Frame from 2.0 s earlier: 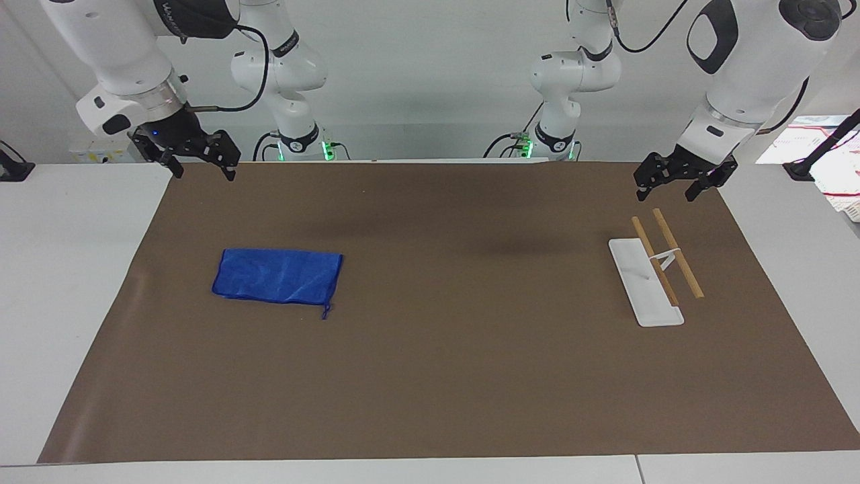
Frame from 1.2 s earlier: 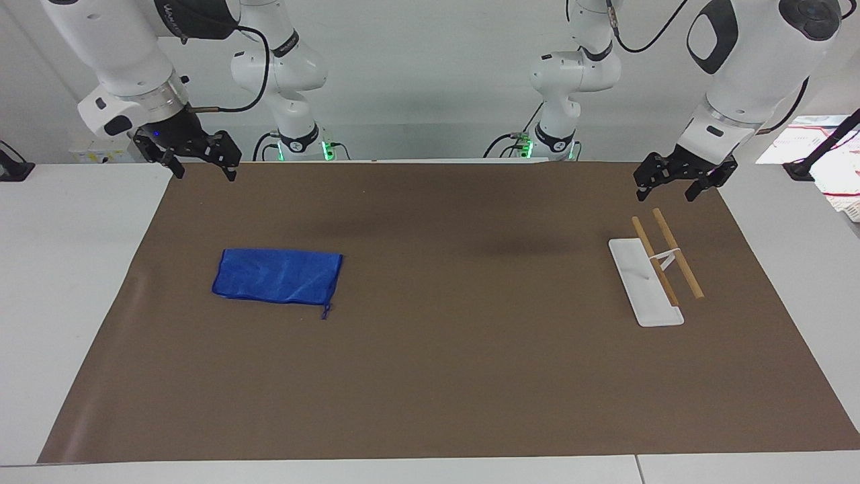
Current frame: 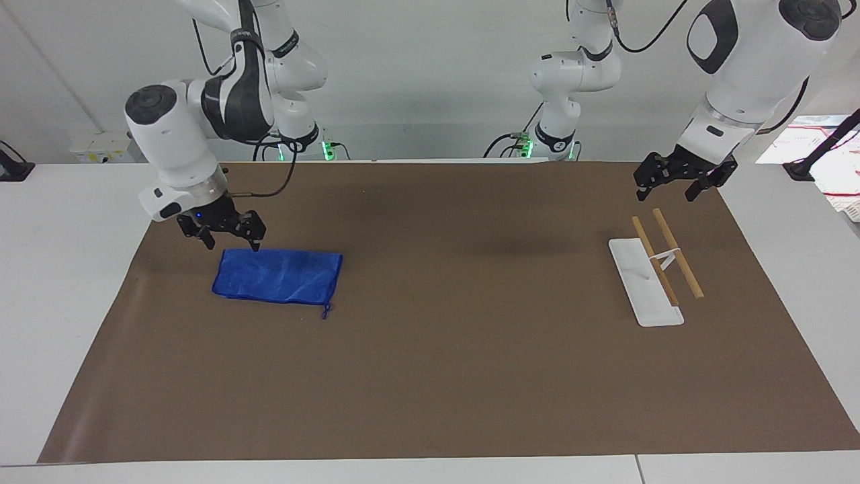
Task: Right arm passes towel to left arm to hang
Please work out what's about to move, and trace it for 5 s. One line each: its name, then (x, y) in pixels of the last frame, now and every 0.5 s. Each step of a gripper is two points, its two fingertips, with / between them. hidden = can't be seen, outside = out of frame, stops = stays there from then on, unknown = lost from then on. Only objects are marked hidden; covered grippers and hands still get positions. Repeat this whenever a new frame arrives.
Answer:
blue towel: (277, 277) (277, 277) (277, 277) (278, 277) (280, 273) (277, 257) (330, 235) (425, 233) (498, 221) (515, 215) (515, 215)
robot's left gripper: (643, 197)/(688, 197) (643, 197)/(688, 197) (643, 197)/(688, 197) (643, 197)/(688, 197) (643, 197)/(688, 197) (643, 197)/(688, 197) (643, 197)/(688, 197) (642, 198)/(686, 196) (607, 208)/(641, 203) (568, 235)/(577, 216) (544, 240)/(539, 212)
robot's right gripper: (212, 246)/(254, 247) (235, 277)/(273, 276) (239, 278)/(276, 277) (247, 282)/(274, 283) (262, 284)/(264, 284) (258, 262)/(260, 262) (308, 224)/(310, 224) (404, 221)/(405, 221) (481, 207)/(481, 208) (503, 201)/(504, 201) (505, 201)/(505, 201)

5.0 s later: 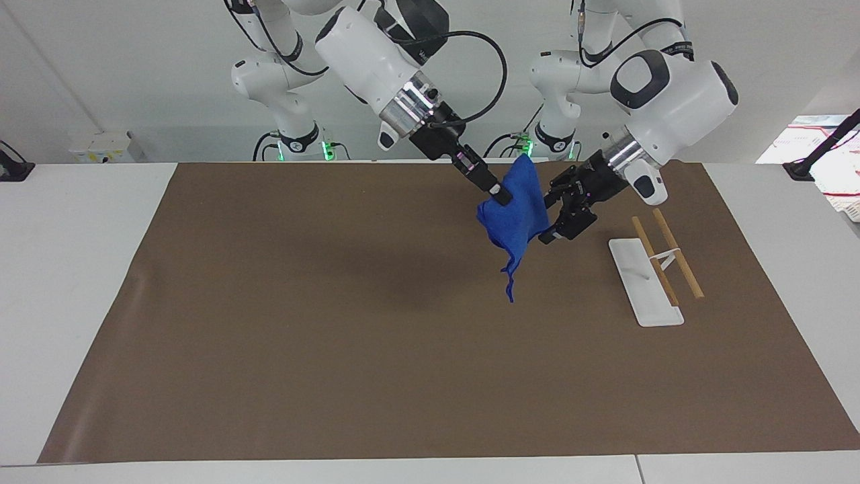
blue towel: (515, 215) (513, 213) (522, 222) (554, 255) (572, 259) (658, 265) (679, 257) (676, 259) (670, 265) (662, 271) (662, 273)
robot's left gripper: (545, 240)/(540, 212) (529, 241)/(525, 227) (533, 237)/(533, 236) (555, 241)/(555, 241) (601, 245)/(601, 245) (687, 248)/(687, 247) (728, 239)/(728, 239) (728, 242)/(727, 241) (724, 246)/(723, 244) (748, 246)/(743, 226) (710, 249)/(724, 228)
robot's right gripper: (505, 201)/(505, 201) (505, 201)/(505, 202) (501, 204)/(502, 205) (462, 213)/(474, 221) (343, 249)/(376, 252) (245, 236)/(289, 239) (192, 181)/(239, 187) (196, 183)/(243, 189) (198, 181)/(244, 187) (188, 177)/(234, 184) (198, 177)/(244, 183)

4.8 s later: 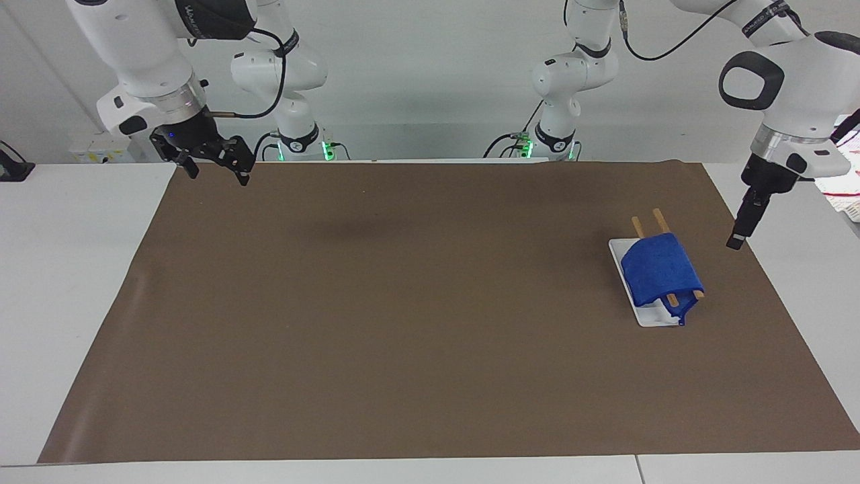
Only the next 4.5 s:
robot's left gripper: (732, 246)/(740, 225) (665, 247)/(688, 229) (643, 221)/(677, 210) (638, 207)/(678, 204) (630, 194)/(672, 195) (620, 192)/(662, 193) (629, 191)/(672, 191) stops

